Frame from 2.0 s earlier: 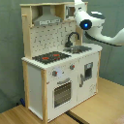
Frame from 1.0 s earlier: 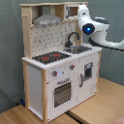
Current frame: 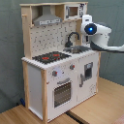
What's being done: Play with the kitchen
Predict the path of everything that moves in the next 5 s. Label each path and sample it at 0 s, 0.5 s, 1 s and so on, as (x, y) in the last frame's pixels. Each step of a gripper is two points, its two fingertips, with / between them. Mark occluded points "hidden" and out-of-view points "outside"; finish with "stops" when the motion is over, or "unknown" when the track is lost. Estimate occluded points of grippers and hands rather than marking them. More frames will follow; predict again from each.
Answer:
gripper: (84, 23)/(84, 34) (83, 27)/(83, 38) (81, 31)/(81, 41) (79, 35)/(79, 43) (78, 39)/(78, 47) (77, 44)/(77, 51) (77, 48)/(77, 54) (76, 49)/(77, 54) (76, 50)/(77, 54) (77, 49)/(79, 54) (75, 50)/(78, 54)

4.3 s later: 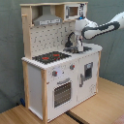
small steel pot: (75, 52) (75, 52) (75, 52) (75, 52) (75, 52) (75, 51) (75, 51) (75, 46) (73, 44) (69, 44) (65, 45)
gripper: (77, 49)/(79, 53) (76, 50)/(79, 54) (74, 51)/(77, 56) (72, 52)/(76, 56) (74, 55)/(74, 55) (75, 54)/(75, 54) (77, 51)/(77, 51) (78, 45)/(78, 45) (77, 41)/(77, 41) (74, 41)/(74, 41) (70, 44)/(70, 44)

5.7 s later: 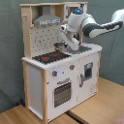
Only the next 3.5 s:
small steel pot: (60, 47) (57, 49) (55, 50) (52, 50) (49, 51) (48, 51) (48, 53) (47, 54)
gripper: (66, 47)/(66, 47) (63, 48)/(63, 48) (60, 49)/(60, 49) (57, 49)/(57, 49) (55, 50)/(55, 50) (54, 50)/(54, 50) (53, 55)/(53, 55) (50, 51)/(53, 54)

